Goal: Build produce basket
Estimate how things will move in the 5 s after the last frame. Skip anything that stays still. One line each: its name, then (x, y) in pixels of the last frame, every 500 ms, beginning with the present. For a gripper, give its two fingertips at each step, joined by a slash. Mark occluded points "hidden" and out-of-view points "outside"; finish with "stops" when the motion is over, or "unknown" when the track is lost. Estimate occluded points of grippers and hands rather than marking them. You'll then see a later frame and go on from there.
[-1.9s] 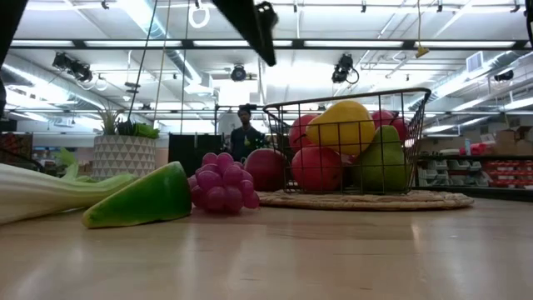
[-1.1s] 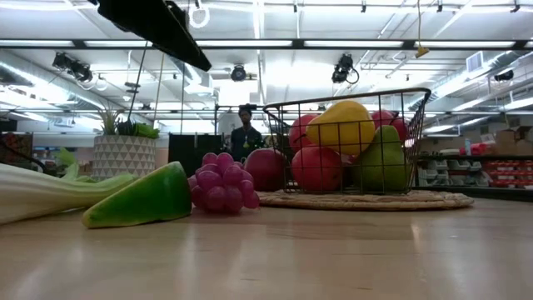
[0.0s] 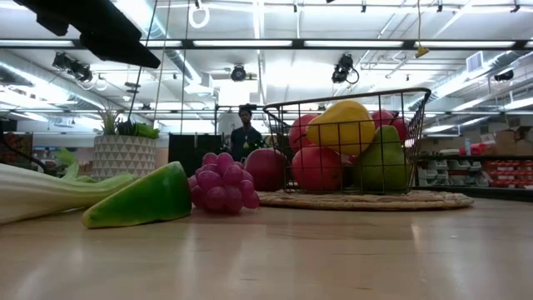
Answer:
watermelon slice: (143, 198) (143, 198) (143, 198) (143, 198) (143, 198) (143, 198) (144, 199) (150, 201) (168, 205) stops
robot's left gripper: (158, 64)/(138, 37) (157, 66)/(140, 35) (155, 70)/(139, 45) (130, 137)/(90, 131) (157, 152)/(140, 165) (157, 175)/(138, 174) (158, 183)/(128, 172) (134, 202)/(93, 184) (104, 181)/(10, 122) (156, 169)/(100, 165) (115, 187)/(20, 171)
robot's right gripper: outside outside/(260, 16) outside/(258, 22) (201, 20)/(229, 61) (120, 31)/(177, 82) (170, 72)/(213, 95) (167, 63)/(214, 89) (162, 115)/(212, 130) (284, 218)/(276, 207) (194, 148)/(237, 153) (253, 206)/(277, 177)

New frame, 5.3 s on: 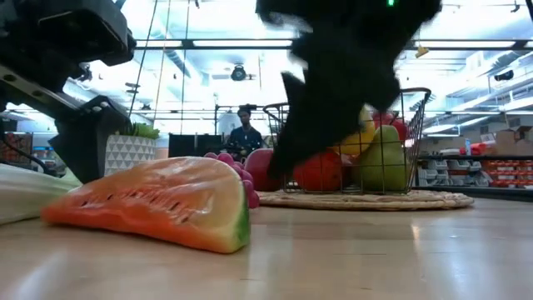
watermelon slice: (158, 205) (153, 205) (149, 205) (152, 206) (143, 205) (157, 166) (196, 91) hidden hidden hidden hidden
robot's left gripper: (94, 186)/outside (71, 188)/outside (72, 185)/outside (79, 177)/outside (83, 174)/outside (112, 105)/outside (122, 44)/outside (154, 54)/(77, 38) outside/(174, 35) outside outside
robot's right gripper: (275, 180)/(293, 153) (176, 142)/(222, 130) (160, 171)/(220, 149) (174, 254)/(229, 217) (172, 255)/(223, 222) (198, 241)/(231, 215) (244, 100)/(260, 112) outside/(300, 37) outside/(281, 23) outside outside

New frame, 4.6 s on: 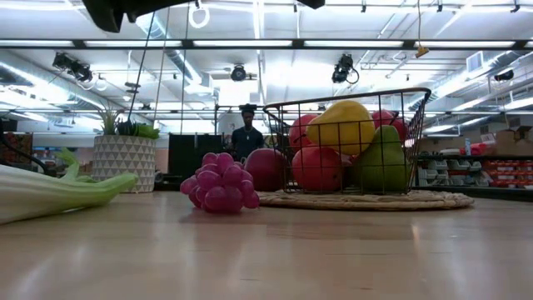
robot's right gripper: outside outside outside outside outside outside outside/(282, 27) (325, 11)/(346, 32) (344, 6)/(364, 10) (343, 17)/(359, 14) (342, 16)/(354, 19)

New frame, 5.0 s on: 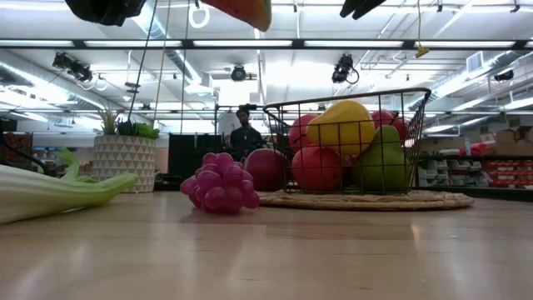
watermelon slice: (233, 2) hidden hidden hidden (237, 12) (270, 41) (330, 117) (344, 135) stops
robot's left gripper: outside outside outside outside (240, 21)/outside (264, 53)/(272, 38) (307, 79)/(320, 69) (293, 97)/(303, 89) (224, 87)/(220, 77) (224, 109)/(222, 113) (226, 140)/(224, 147)
robot's right gripper: (342, 16)/(354, 19) (342, 15)/(353, 20) (341, 18)/(355, 28) (383, 74)/(383, 85) (393, 33)/(397, 51) outside/(407, 24) outside/(421, 2) outside outside outside outside

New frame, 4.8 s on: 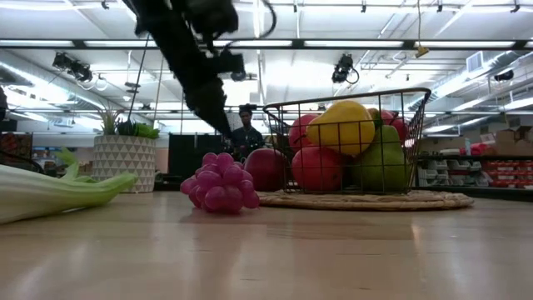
dark red apple: (266, 170) (266, 170) (266, 170) (266, 170) (267, 170) (265, 167) (256, 159) (247, 151) (250, 77) (255, 15) hidden
robot's left gripper: (230, 129)/(232, 136) (231, 141)/(222, 152) (251, 152)/(240, 165) (255, 165)/(243, 180) (257, 165)/(249, 174) (251, 165)/(248, 170) (249, 164)/(247, 168) (230, 146)/(228, 149) (220, 93)/(218, 94) (233, 38)/(231, 36) outside

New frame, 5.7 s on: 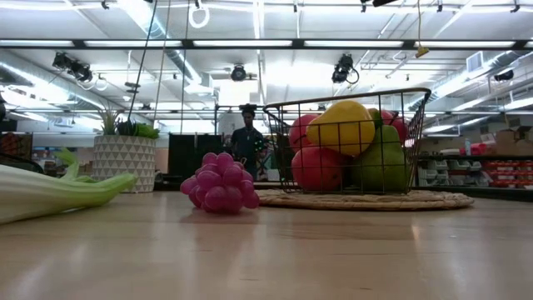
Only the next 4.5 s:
dark red apple: hidden hidden hidden hidden (302, 21) (307, 63) (299, 97) (297, 103) stops
robot's left gripper: outside outside outside outside (279, 22)/(277, 23) (287, 76)/(285, 81) (276, 89)/(271, 97) (275, 74)/(265, 95) (202, 128)/(186, 144) (137, 138)/(113, 131)
robot's right gripper: (362, 1)/(374, 5) outside/(373, 6) outside/(373, 6) outside/(373, 6) (363, 3)/(375, 8) (364, 4)/(375, 8) (364, 4)/(375, 9) (363, 3)/(375, 9) (363, 3)/(374, 10) outside/(361, 5)

